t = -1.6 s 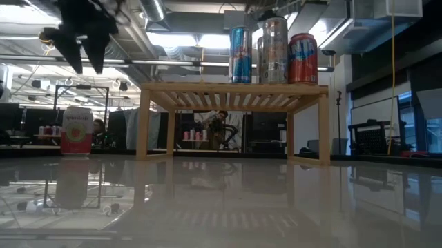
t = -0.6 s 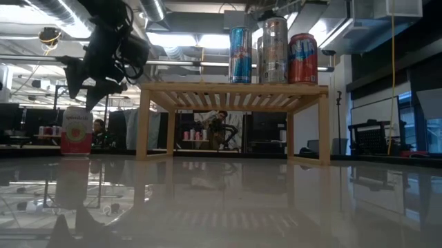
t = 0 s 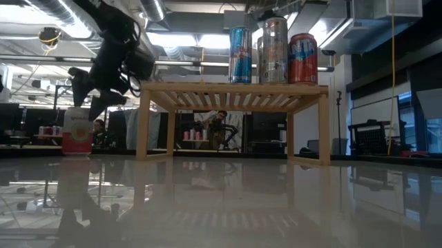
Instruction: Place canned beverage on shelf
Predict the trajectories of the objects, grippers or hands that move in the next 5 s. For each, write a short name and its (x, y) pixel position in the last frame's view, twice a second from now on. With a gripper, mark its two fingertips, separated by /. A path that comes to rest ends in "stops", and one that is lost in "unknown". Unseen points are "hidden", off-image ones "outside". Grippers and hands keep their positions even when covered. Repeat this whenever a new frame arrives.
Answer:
pink and white Spindrift can: (78, 132) (80, 132) (82, 132) (81, 131) (80, 131) (79, 136) (70, 143) (61, 142) (55, 142) (61, 142) (69, 143)
robot's left gripper: (74, 107)/(87, 119) (77, 110)/(91, 119) (79, 104)/(95, 110) (79, 104)/(96, 110) (72, 109)/(90, 115) (85, 109)/(103, 111) (87, 100)/(110, 101) (43, 116)/(71, 123) (38, 131)/(68, 139) (42, 142)/(73, 148) (52, 143)/(77, 148)

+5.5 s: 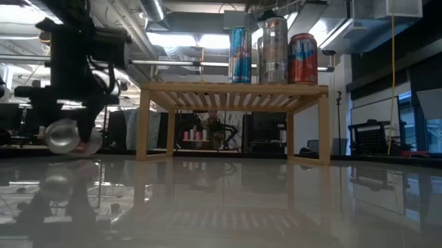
pink and white Spindrift can: (73, 138) (106, 81) (117, 50) hidden hidden hidden hidden hidden (148, 1) (100, 55) (82, 113)
robot's left gripper: (56, 137)/(81, 140) (90, 85)/(109, 80) (114, 34)/(122, 18) outside outside outside outside outside outside outside outside
robot's right gripper: outside outside outside outside outside outside outside outside outside (72, 17)/(97, 42) (49, 78)/(79, 92)

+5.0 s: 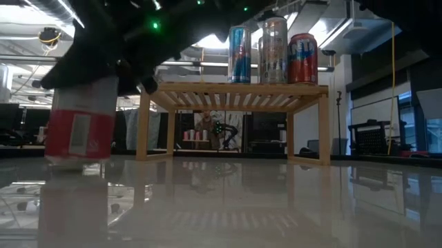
robot's left gripper: outside outside outside outside outside (71, 19)/outside (64, 121)/(44, 110) (94, 119)/(93, 110) (92, 118)/(85, 100) (77, 117)/(60, 95) (75, 114)/(58, 89)
robot's right gripper: (49, 78)/(79, 92) (47, 88)/(79, 100) (48, 89)/(82, 103) (47, 91)/(87, 105) (69, 4)/(99, 32) outside (98, 11)/(128, 64) (48, 44)/(94, 89) (69, 68)/(108, 102) (96, 103)/(128, 125) (105, 105)/(136, 122)

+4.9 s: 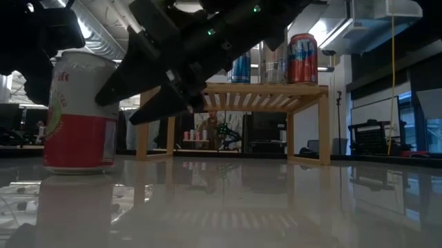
pink and white Spindrift can: (82, 113) (82, 115) (82, 115) (81, 115) (85, 115) (111, 89) (161, 26) (191, 6) (198, 27) (201, 38) (206, 51)
robot's left gripper: (78, 114)/(63, 89) (65, 116)/(41, 87) (89, 35)/outside (101, 70)/(73, 40) (107, 101)/(79, 85) (120, 68)/(97, 44) outside outside (197, 24)/(200, 9) (199, 30)/(201, 20) (207, 49)/(209, 40)
robot's right gripper: (100, 101)/(132, 121) (121, 120)/(148, 130) (163, 49)/(179, 75) (186, 54)/(203, 83) (184, 56)/(203, 83) outside/(218, 36) outside outside outside outside outside

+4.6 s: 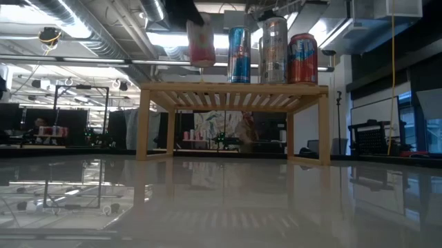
pink and white Spindrift can: (201, 40) (207, 53) (211, 62) stops
robot's left gripper: (198, 32)/(201, 23) (209, 53)/(210, 44) (210, 58)/(211, 48) (210, 59)/(211, 49) (211, 50)/(212, 41) (210, 15)/(214, 4) outside outside outside outside outside

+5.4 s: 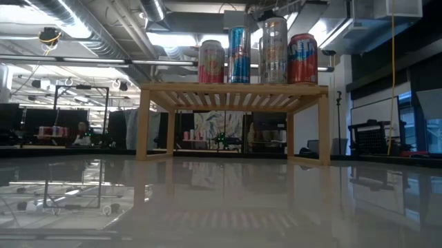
pink and white Spindrift can: hidden hidden hidden hidden (284, 14) (223, 40) (202, 57) (202, 64) (195, 66) (187, 87) (183, 114)
robot's left gripper: outside outside outside outside outside (135, 23)/outside (157, 57)/(149, 32) (161, 85)/(158, 77) (162, 94)/(159, 87) (85, 41)/(77, 29) (81, 23)/(73, 11)
robot's right gripper: outside outside outside outside outside/(299, 5) (238, 23)/(248, 53) (209, 25)/(224, 55) (202, 27)/(218, 57) (170, 22)/(190, 50) (169, 47)/(187, 66) (165, 87)/(181, 96)

